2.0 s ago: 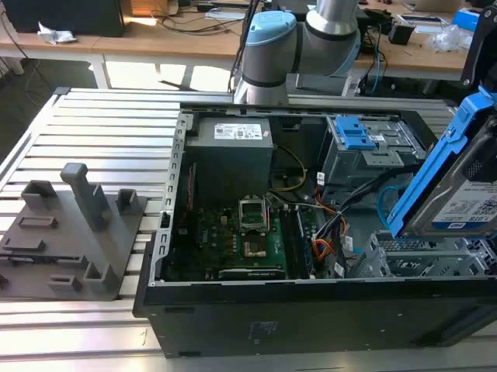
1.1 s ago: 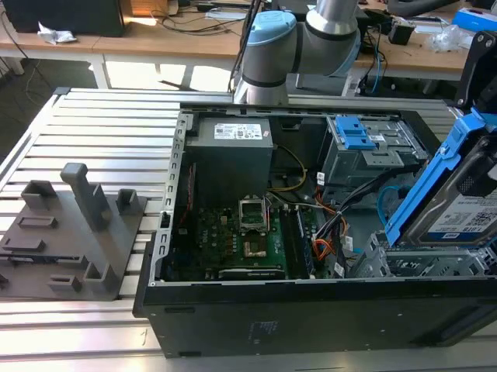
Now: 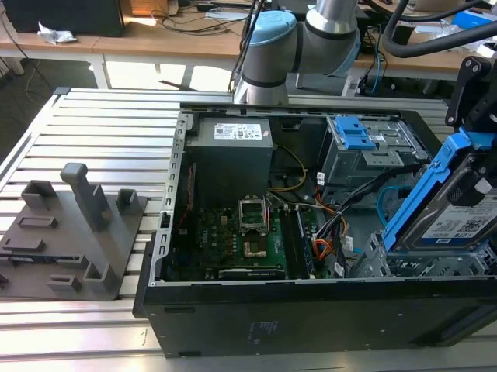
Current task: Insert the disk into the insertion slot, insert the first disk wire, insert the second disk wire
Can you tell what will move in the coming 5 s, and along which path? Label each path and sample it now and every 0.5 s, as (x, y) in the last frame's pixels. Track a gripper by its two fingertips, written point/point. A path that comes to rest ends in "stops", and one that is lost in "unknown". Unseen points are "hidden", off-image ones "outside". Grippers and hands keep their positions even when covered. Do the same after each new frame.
hard disk in blue caddy: (465, 200) (465, 195) (461, 196) (456, 198) (451, 202) (446, 207) (435, 221) (425, 235) (414, 249) (404, 263) (404, 263)
gripper: (445, 179)/(459, 199) (445, 174)/(459, 194) (441, 177)/(454, 196) (436, 180)/(448, 199) (432, 185)/(444, 204) (426, 193)/(437, 212) (422, 198)/(433, 217) (421, 200)/(432, 219) (421, 200)/(432, 219) (420, 197)/(434, 221) (422, 203)/(430, 217)

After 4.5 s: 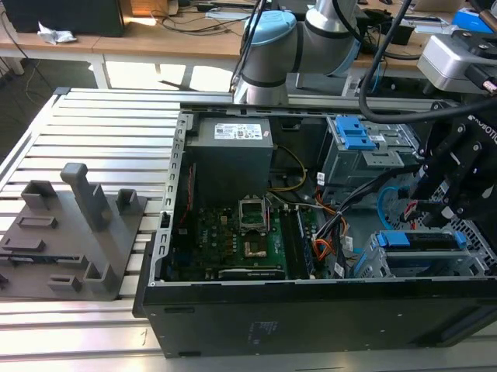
gripper: (420, 197)/(434, 221) (422, 203)/(430, 217) (426, 209)/(426, 210) (426, 209)/(426, 210) (426, 209)/(426, 210) (443, 204)/(443, 205) (444, 188)/(444, 189) (439, 183)/(439, 183) (433, 189)/(434, 190) (432, 188)/(434, 192) (427, 185)/(435, 200)

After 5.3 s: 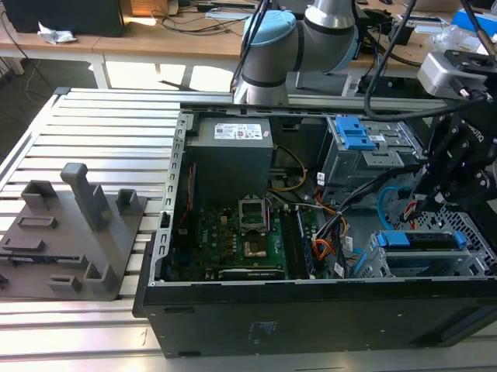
multicoloured power cable with black plug: (417, 212) (417, 212) (416, 212) (415, 212) (421, 219) (424, 224) (424, 226) stops
gripper: (423, 190)/(431, 205) (421, 194)/(428, 209) (421, 195)/(427, 210) (423, 200)/(425, 205) (430, 212)/(432, 218) (435, 219)/(438, 225) (436, 224)/(439, 230) (435, 223)/(438, 229) (435, 224)/(438, 230) stops

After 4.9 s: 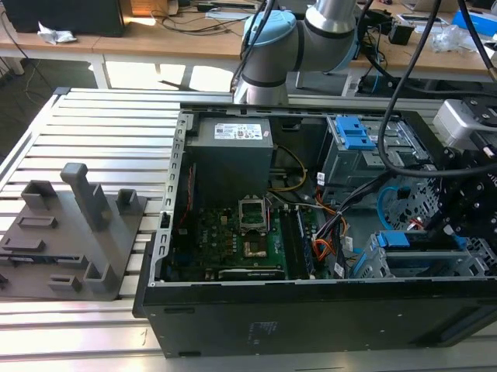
gripper: (435, 228)/(438, 234) (435, 229)/(438, 234) (435, 229)/(438, 235) (435, 229)/(438, 235) (443, 216)/(449, 227) (459, 205)/(459, 206) (463, 201)/(463, 201) (463, 200)/(463, 201) (463, 200)/(463, 201) (461, 200)/(462, 201) (453, 201)/(453, 201)

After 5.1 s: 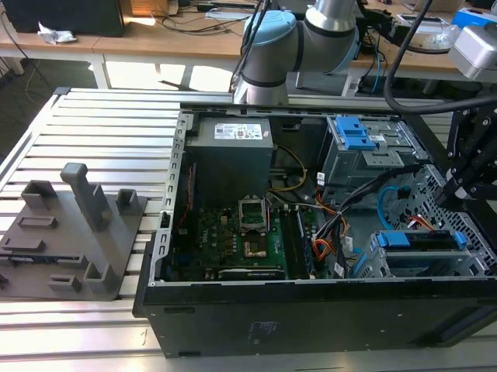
gripper: (447, 201)/(448, 201) (432, 201)/(432, 202) (423, 192)/(423, 193) (416, 185)/(416, 185) (415, 188)/(415, 189) (415, 189)/(415, 189) (415, 189)/(415, 189) (409, 181)/(422, 197) (403, 171)/(415, 186) stops

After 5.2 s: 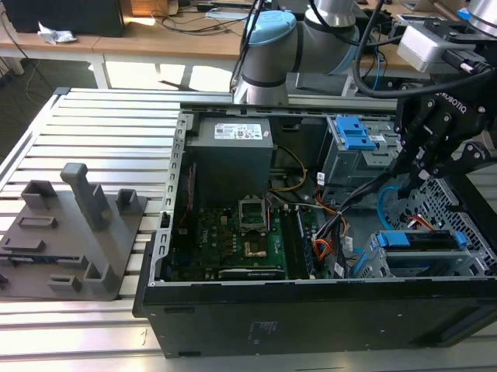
blue SATA data cable: (388, 205) (388, 205) (388, 205) (388, 205) (387, 205) (386, 205) (385, 205) (386, 207) (387, 209) (389, 211) (390, 214)
gripper: (399, 171)/(411, 185) (399, 175)/(412, 189) (399, 180)/(412, 195) (397, 185)/(410, 199) (399, 187)/(408, 197) (402, 190)/(405, 194) (402, 190)/(405, 194) (401, 191)/(404, 194) (400, 191)/(403, 194) (404, 201)/(407, 205) (412, 210)/(415, 213)

